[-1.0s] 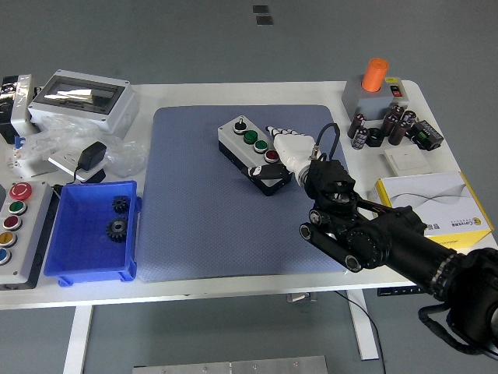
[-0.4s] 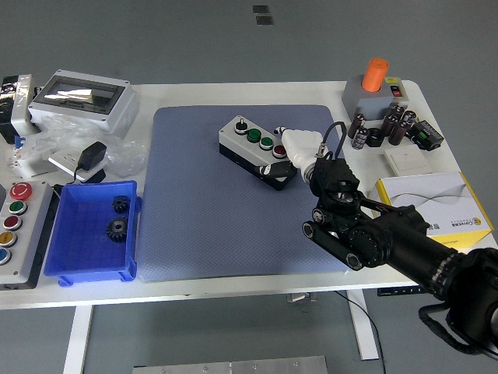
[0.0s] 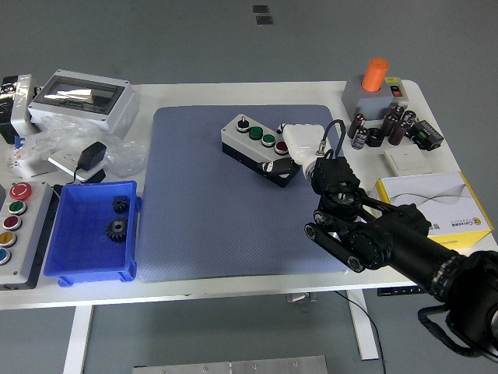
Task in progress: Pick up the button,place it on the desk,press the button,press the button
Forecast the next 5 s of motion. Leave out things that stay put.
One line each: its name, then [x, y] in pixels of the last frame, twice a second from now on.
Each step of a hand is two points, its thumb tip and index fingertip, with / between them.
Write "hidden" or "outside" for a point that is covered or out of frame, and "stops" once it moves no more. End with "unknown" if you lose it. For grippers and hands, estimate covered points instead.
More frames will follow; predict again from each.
grey four-button control box: [261, 150] [247, 141] [231, 197] [232, 209] [233, 208] [237, 202] stops
white five-fingered robot hand: [259, 165]/[278, 131] [251, 153]/[267, 119] [240, 206]/[247, 171] [241, 220]/[252, 190] [242, 219]/[254, 192] [247, 213]/[258, 186] [254, 214]/[261, 186] [256, 215]/[252, 173] [260, 211]/[242, 148] [265, 210]/[250, 145] [269, 215]/[257, 169]

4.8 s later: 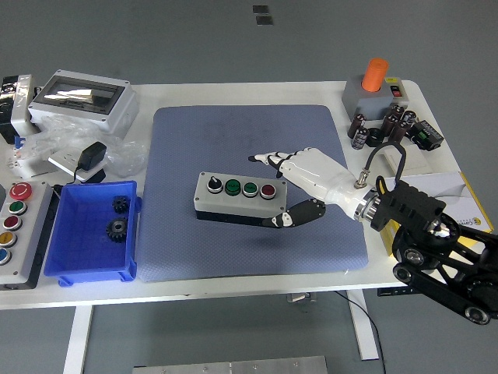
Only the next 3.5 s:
white five-fingered robot hand: [264, 222]/[251, 158] [278, 205]/[267, 186] [282, 191]/[268, 184] [277, 173]/[262, 164] [270, 165]/[254, 150] [242, 199]/[235, 143] [239, 222]/[237, 158] [243, 231]/[244, 169]

